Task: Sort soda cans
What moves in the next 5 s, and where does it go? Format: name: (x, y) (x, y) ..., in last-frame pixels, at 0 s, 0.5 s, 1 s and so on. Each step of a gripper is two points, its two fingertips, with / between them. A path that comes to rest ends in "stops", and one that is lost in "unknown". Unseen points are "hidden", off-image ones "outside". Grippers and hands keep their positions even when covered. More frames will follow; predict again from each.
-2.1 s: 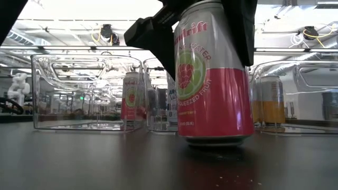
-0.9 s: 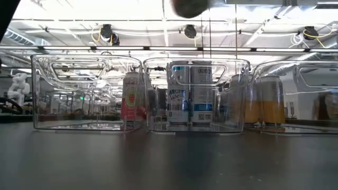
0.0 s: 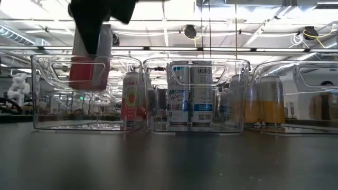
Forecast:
pink and white Spindrift can: (91, 57) (96, 74) (102, 91) (106, 98) stops
robot's left gripper: (92, 51)/(92, 40) (95, 82)/(95, 76) (105, 93)/(107, 88) (108, 93)/(111, 88) (107, 92)/(111, 88) (105, 78)/(109, 71) (94, 58)/(95, 48) (85, 15)/outside (86, 5)/outside (90, 10)/outside (87, 19)/outside
robot's right gripper: outside outside outside outside outside outside outside (251, 8)/(270, 43) (210, 2)/(218, 20) (246, 11)/(236, 31) (270, 16)/(254, 39)

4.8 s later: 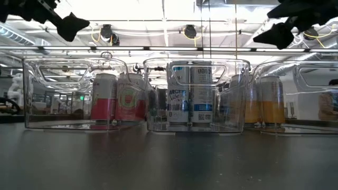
robot's left gripper: (89, 13)/outside (87, 36)/(61, 10) (90, 44)/(70, 23) stops
robot's right gripper: (265, 15)/(252, 38) (269, 20)/(254, 41) (270, 21)/(255, 43) (270, 32)/(256, 48) (286, 30)/(261, 50) (279, 37)/(260, 54) stops

